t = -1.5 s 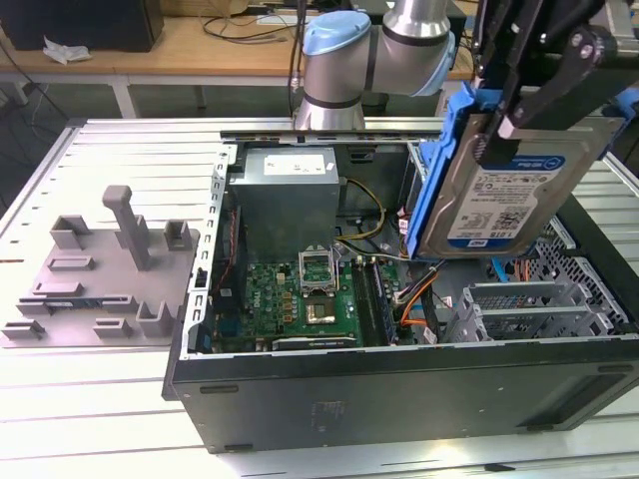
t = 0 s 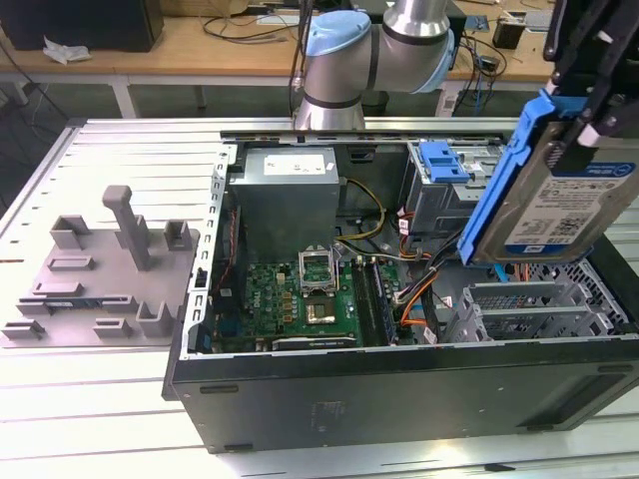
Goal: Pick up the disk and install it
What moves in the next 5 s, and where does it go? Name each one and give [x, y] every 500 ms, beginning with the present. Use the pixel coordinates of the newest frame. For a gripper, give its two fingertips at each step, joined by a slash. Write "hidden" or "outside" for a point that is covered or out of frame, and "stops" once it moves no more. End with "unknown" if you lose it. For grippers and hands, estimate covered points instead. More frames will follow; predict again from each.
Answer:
hard disk in blue caddy: [572, 183] [580, 183] [588, 184] [595, 184] [600, 185] [599, 187] [598, 190] [597, 192] [596, 194] [595, 196] [593, 199]
gripper: [549, 141]/[566, 167] [570, 141]/[589, 167] [571, 141]/[589, 167] [574, 141]/[592, 167] [574, 142]/[592, 167] [573, 143]/[592, 169] [573, 145]/[591, 171] [571, 149]/[589, 174] [570, 151]/[588, 177] [568, 154]/[585, 180] [567, 156]/[584, 182]

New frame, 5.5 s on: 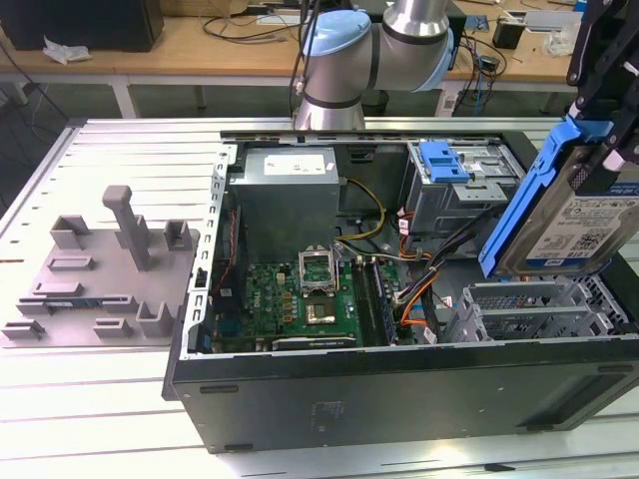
hard disk in blue caddy: [592, 202] [590, 205] [589, 207] [588, 209] [587, 210] [585, 211] [584, 213] stops
gripper: [566, 159]/[583, 185] [562, 166]/[580, 192] [562, 167]/[579, 194] [560, 169]/[577, 196] [559, 171]/[576, 197] [558, 173]/[575, 199] [558, 174]/[575, 201] [558, 176]/[574, 202] stops

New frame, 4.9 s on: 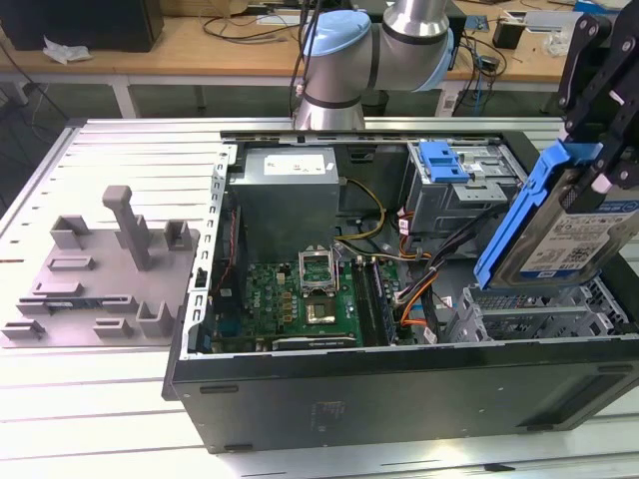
hard disk in blue caddy: [584, 217] [583, 218] [583, 220] [582, 222] [582, 223] [582, 225] [582, 227] [581, 229] [580, 231] stops
gripper: [556, 180]/[573, 206] [555, 181]/[572, 208] [555, 183]/[572, 209] [554, 185]/[571, 211] [554, 186]/[571, 213] [555, 188]/[572, 215] [555, 190]/[572, 217] [555, 193]/[572, 219] [553, 196]/[570, 222] stops

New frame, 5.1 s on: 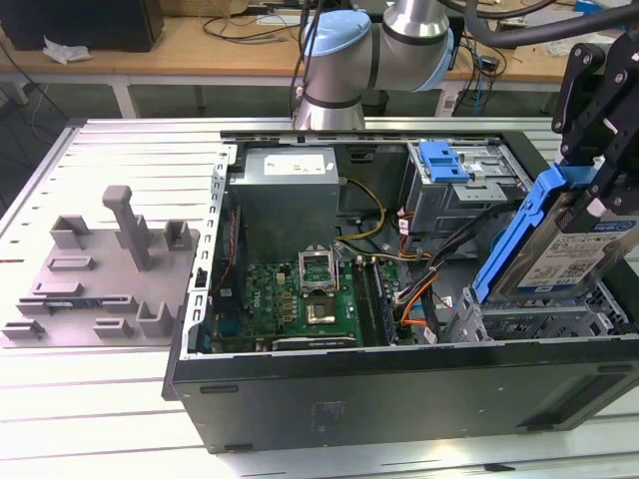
hard disk in blue caddy: [578, 236] [577, 238] [575, 240] [572, 242] [570, 245] [568, 248] [566, 250] [564, 252] [562, 254] [560, 257] [558, 260]
gripper: [553, 200]/[569, 227] [552, 202]/[568, 229] [550, 206]/[566, 233] [548, 209]/[564, 236] [545, 213]/[561, 240] [543, 216]/[559, 243] [541, 220]/[556, 246] [540, 223]/[554, 249] [537, 227]/[552, 253] [535, 231]/[549, 257] [533, 233]/[547, 259]

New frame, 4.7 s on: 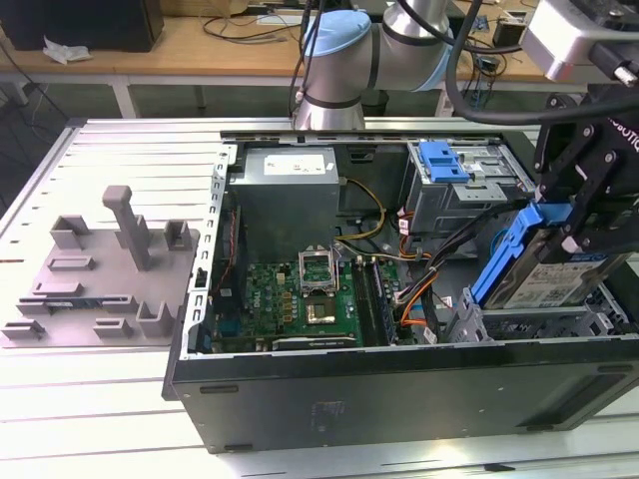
hard disk in blue caddy: [559, 258] [557, 260] [556, 262] [555, 262] [540, 283] [515, 317] [510, 323] stops

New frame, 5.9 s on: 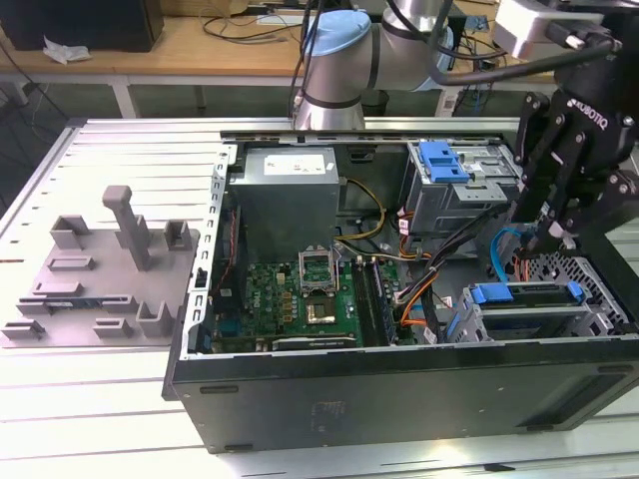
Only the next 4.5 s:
gripper: [520, 222]/[539, 250] [512, 208]/[529, 233] [509, 199]/[526, 222] [514, 196]/[531, 218] [520, 194]/[538, 215] [527, 193]/[544, 214] [543, 192]/[561, 213] [554, 194]/[572, 215] stops

